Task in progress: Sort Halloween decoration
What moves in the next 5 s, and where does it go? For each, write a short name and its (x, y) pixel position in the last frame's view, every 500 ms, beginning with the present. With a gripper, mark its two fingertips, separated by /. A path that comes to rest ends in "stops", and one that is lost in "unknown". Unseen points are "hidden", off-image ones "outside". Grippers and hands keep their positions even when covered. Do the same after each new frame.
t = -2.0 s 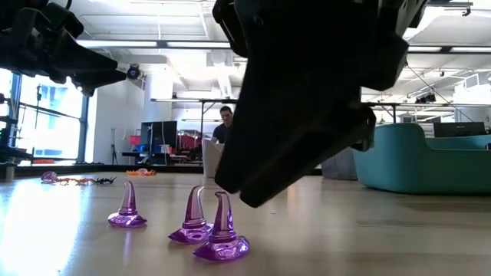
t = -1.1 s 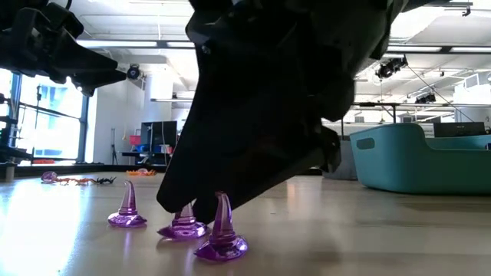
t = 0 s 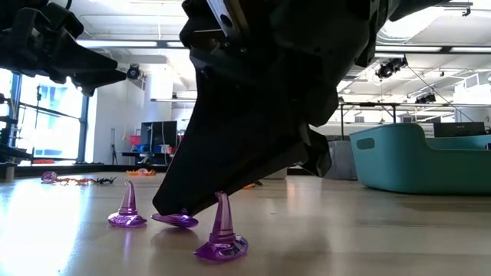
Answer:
purple witch hat: (176, 211) (232, 135) (250, 130) (258, 135) hidden hidden hidden hidden hidden hidden hidden
robot's right gripper: (176, 207)/(178, 208) (227, 131)/(227, 131) (247, 132)/(248, 132) (255, 136)/(256, 136) (252, 135)/(258, 136) (250, 113)/(256, 115) (212, 108)/(224, 116) (149, 163)/(171, 176) (139, 163)/(163, 176) (137, 169)/(160, 181) (104, 202)/(130, 212)

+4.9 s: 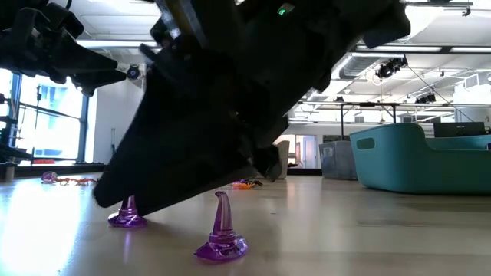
purple witch hat: (127, 209) (132, 205) (138, 200) (215, 135) (268, 108) (279, 124) hidden hidden hidden hidden hidden
robot's right gripper: (108, 197)/(134, 207) (117, 214)/(122, 215) (107, 203)/(109, 204) (198, 137)/(198, 138) (260, 114)/(260, 114) (272, 128)/(272, 128) (261, 133)/(266, 133) (269, 117)/(275, 117) (281, 82)/(293, 87) (234, 124)/(265, 147) (201, 188)/(247, 217)

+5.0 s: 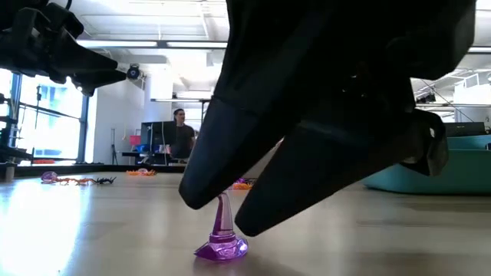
purple witch hat: (222, 234) (215, 231) (225, 222) (227, 216) (233, 202) (254, 156) (271, 120) (270, 130) (270, 136) hidden hidden
robot's right gripper: (201, 188)/(247, 217) (214, 206)/(254, 226) (202, 205)/(231, 217) (216, 214)/(224, 217) (215, 211)/(216, 211) (247, 122)/(247, 122) (256, 125)/(256, 125) (264, 136)/(264, 136) (262, 137)/(269, 137) (253, 122)/(261, 123) (230, 124)/(240, 126)

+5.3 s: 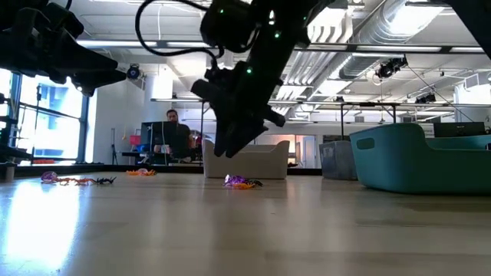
purple witch hat: (229, 181) (228, 181) (220, 182) (217, 181) (216, 180) (216, 180) (221, 163) (228, 143) (236, 123) (249, 126) (252, 131)
robot's right gripper: (216, 154)/(226, 155) (224, 173)/(233, 174) (213, 186)/(223, 188) (218, 189)/(222, 189) (219, 189)/(220, 189) (217, 181)/(217, 181) (217, 179)/(217, 180) (218, 151)/(219, 151) (237, 125)/(238, 125) (250, 129)/(250, 129) (252, 131)/(255, 131)

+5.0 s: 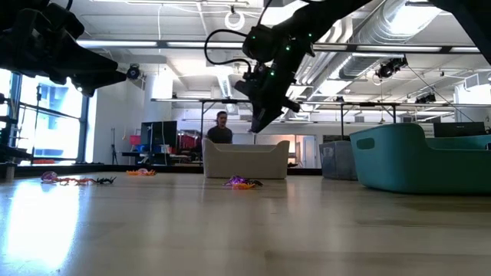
purple witch hat: (234, 182) (234, 182) (234, 182) (234, 182) (234, 182) (233, 181) (231, 180) (235, 176) (238, 146) (246, 120) (257, 121)
purple witch hat: (239, 181) (239, 181) (239, 181) (239, 181) (191, 174) (161, 170) stops
robot's right gripper: (252, 131)/(255, 131) (253, 138)/(260, 139) (242, 143)/(249, 143) (234, 169)/(241, 169) (233, 183)/(241, 182) (232, 184)/(240, 183) (236, 183)/(237, 183) (240, 178)/(240, 178) (241, 136)/(241, 136) (249, 118)/(249, 118) (258, 116)/(258, 116)

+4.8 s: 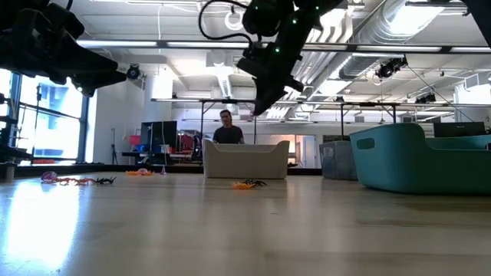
purple witch hat: (254, 113) (262, 131) hidden hidden hidden hidden hidden hidden hidden hidden hidden
robot's right gripper: (256, 113)/(256, 113) (263, 132)/(263, 132) (262, 150)/(262, 150) (260, 150)/(261, 150) (256, 145)/(262, 146) (254, 110)/(261, 112) (256, 88)/(264, 90) (257, 135)/(266, 134) (251, 184)/(259, 182) (249, 195)/(256, 193) (252, 189)/(252, 189)

